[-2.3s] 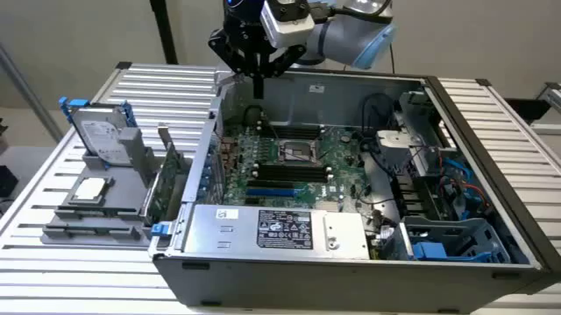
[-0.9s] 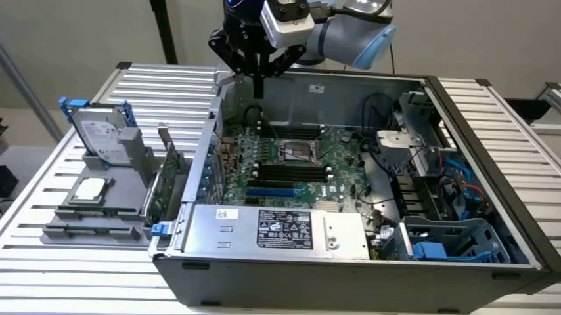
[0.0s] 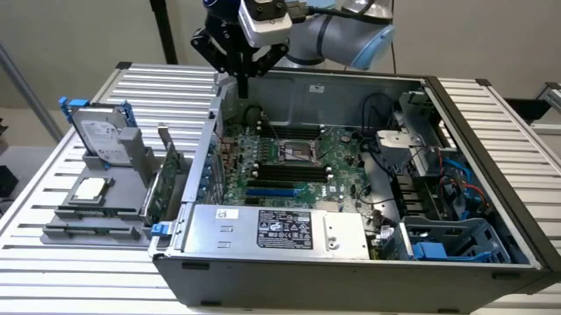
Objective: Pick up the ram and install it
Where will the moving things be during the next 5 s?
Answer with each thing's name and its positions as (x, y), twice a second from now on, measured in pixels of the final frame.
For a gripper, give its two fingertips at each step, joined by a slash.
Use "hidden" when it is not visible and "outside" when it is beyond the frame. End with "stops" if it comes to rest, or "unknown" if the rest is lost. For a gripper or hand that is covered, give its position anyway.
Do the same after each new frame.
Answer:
gripper: (244, 94)/(244, 94) (228, 93)/(228, 93) (212, 93)/(212, 93) (197, 94)/(197, 94) (182, 96)/(182, 96) (166, 98)/(166, 98) (151, 101)/(151, 101) (136, 105)/(136, 105) (123, 110)/(123, 110) (110, 116)/(110, 116) (97, 121)/(97, 121)

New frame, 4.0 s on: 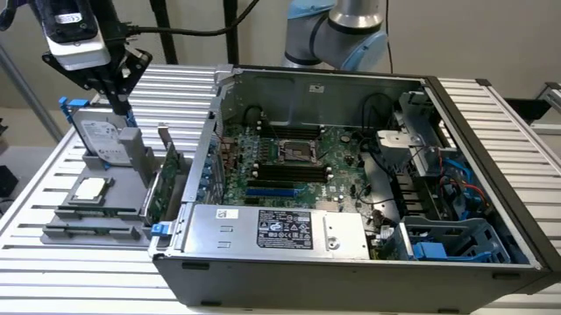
gripper: (123, 110)/(123, 110) (110, 116)/(110, 116) (97, 121)/(97, 121) (86, 127)/(86, 127) (77, 134)/(77, 134) (70, 140)/(70, 140) (65, 147)/(65, 147) (62, 150)/(62, 150) stops

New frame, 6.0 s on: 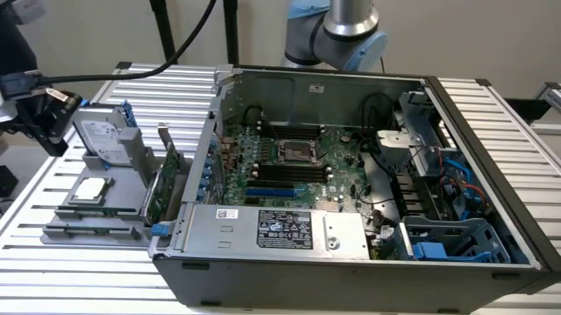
gripper: (60, 151)/(60, 151) (59, 152)/(59, 152) (57, 153)/(57, 153) (56, 154)/(56, 154) (54, 155)/(54, 155) (53, 157)/(53, 157) (53, 158)/(53, 158) (52, 160)/(52, 160) (52, 161)/(52, 161) stops

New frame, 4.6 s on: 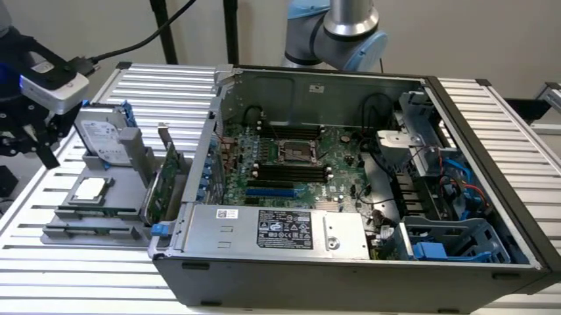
gripper: (52, 163)/(52, 163) (53, 165)/(53, 165) (54, 167)/(54, 167) (58, 169)/(58, 169) (63, 171)/(63, 171) (66, 173)/(66, 173) (69, 176)/(69, 176) (71, 178)/(71, 178) (72, 175)/(72, 175) (67, 179)/(67, 179) (66, 188)/(66, 188)

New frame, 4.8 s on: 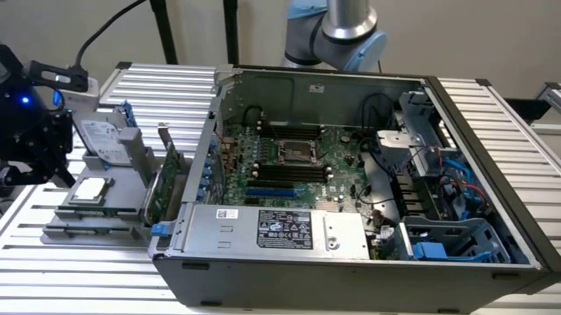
gripper: (66, 184)/(66, 184) (77, 163)/(43, 212) (79, 167)/(46, 216) (81, 171)/(50, 220) (83, 175)/(54, 223) (85, 179)/(57, 227) (87, 182)/(60, 230) (90, 186)/(63, 233) (92, 189)/(66, 236) (93, 193)/(69, 240) (94, 199)/(70, 246)

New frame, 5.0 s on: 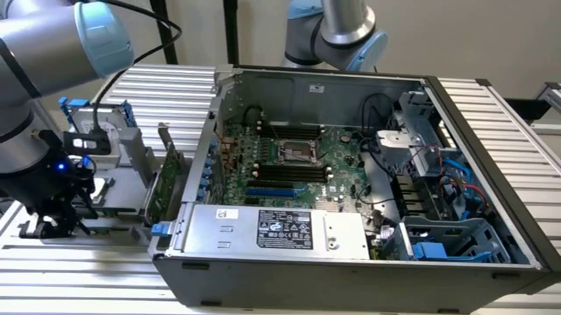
green RAM stick: (89, 231) (89, 231) (89, 231) (89, 231) (89, 231) (89, 231) (89, 231) (89, 231) (88, 230) (85, 227) (80, 222)
gripper: (94, 199)/(70, 246) (97, 203)/(74, 250) (101, 205)/(79, 252) (101, 206)/(78, 253) (101, 206)/(78, 253) (98, 213)/(82, 246) (92, 231)/(92, 231) (92, 231)/(92, 231) (92, 230)/(92, 230) (90, 230)/(90, 230) (87, 226)/(87, 226)

